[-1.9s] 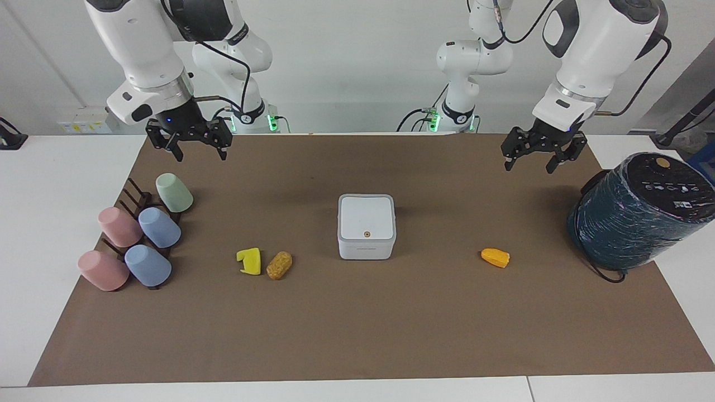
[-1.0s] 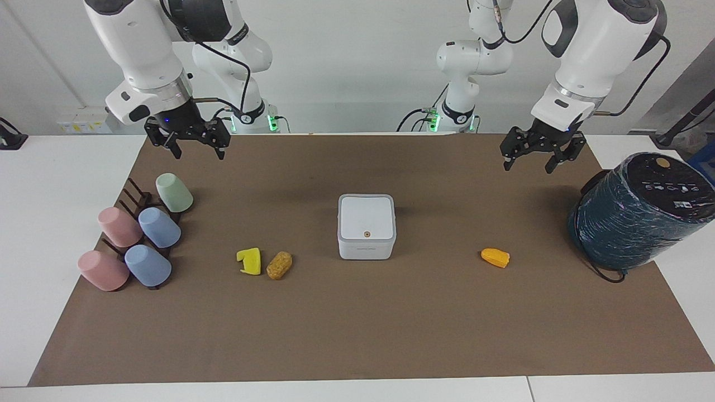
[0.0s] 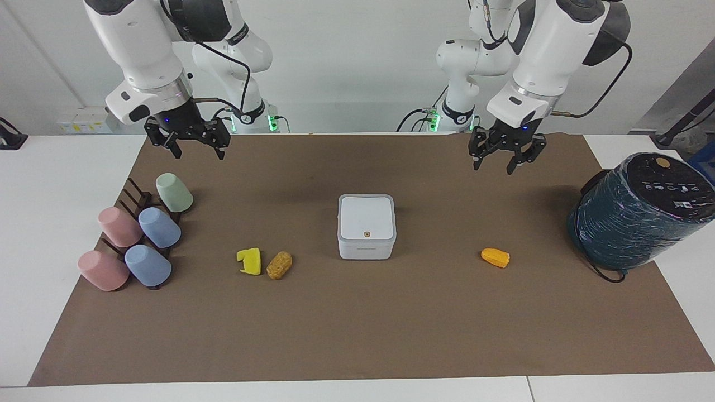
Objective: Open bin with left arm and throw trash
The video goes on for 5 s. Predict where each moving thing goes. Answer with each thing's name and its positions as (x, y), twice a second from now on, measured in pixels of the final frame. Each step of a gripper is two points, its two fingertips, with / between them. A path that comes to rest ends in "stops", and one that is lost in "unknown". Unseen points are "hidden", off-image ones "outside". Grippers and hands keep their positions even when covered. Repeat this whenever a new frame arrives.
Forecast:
brown nugget: (279, 265) (279, 265) (279, 265) (279, 265) (279, 265) (279, 265) (275, 268) (280, 261) (302, 249) (346, 229) (368, 226)
robot's left gripper: (475, 168)/(505, 171) (420, 185)/(423, 185) (371, 206)/(372, 206) (366, 221)/(367, 221) (362, 227)/(363, 227) (360, 227)/(361, 228) (390, 218)/(391, 218) (438, 229)/(440, 229) (456, 243)/(484, 242) (473, 247)/(505, 245) (483, 251)/(513, 247)
robot's right gripper: (180, 156)/(220, 157) (179, 156)/(219, 157) (178, 164)/(218, 165) (204, 217)/(240, 219) (246, 252)/(277, 257) (264, 262)/(290, 266) (269, 266)/(282, 268) (276, 254)/(290, 256) (335, 229)/(349, 229) (359, 215)/(373, 214) (348, 214)/(378, 212)

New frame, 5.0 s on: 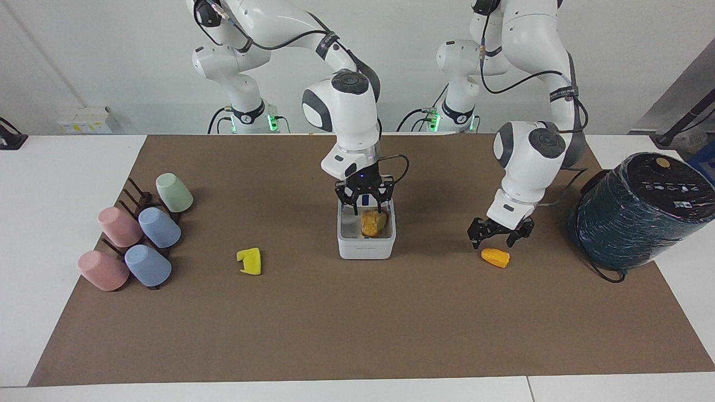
brown nugget: (369, 224) (360, 237) stops
yellow scrap: (249, 261) (249, 261) (249, 261) (249, 261) (253, 263) (256, 263) (261, 255) (269, 236) (300, 222) (342, 215) (361, 221)
orange corn-like piece: (495, 258) (495, 258) (495, 258) (496, 258) (471, 256) (428, 238) (390, 225) (364, 226) (352, 227) stops
robot's left gripper: (483, 250)/(512, 247) (480, 258)/(505, 248) (480, 261)/(498, 252) (485, 261)/(493, 256) (463, 256)/(472, 253) (408, 229)/(419, 225) (355, 211)/(366, 208) (349, 209)/(378, 202) (410, 205)/(441, 198) (496, 198)/(530, 198) (516, 172)/(555, 176)
robot's right gripper: (350, 213)/(380, 211) (282, 242)/(315, 241) (245, 258)/(278, 253) (244, 266)/(274, 257) (255, 266)/(260, 265) (258, 264)/(260, 263) (264, 243)/(265, 243) (275, 229)/(277, 229) (304, 223)/(306, 223) (350, 219)/(351, 219) (351, 219)/(371, 217)

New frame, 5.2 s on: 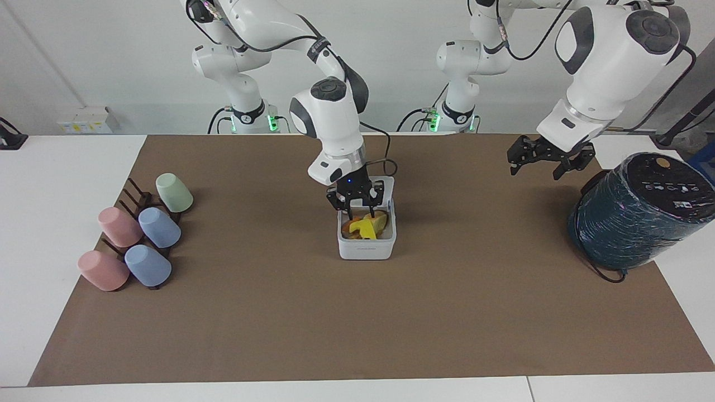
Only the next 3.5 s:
robot's right gripper: (344, 218)/(375, 215) (298, 217)/(332, 218) (227, 194)/(264, 196) (183, 174)/(223, 177) (173, 168)/(213, 172) (169, 162)/(208, 166) (170, 158)/(209, 161) (172, 158)/(211, 161)

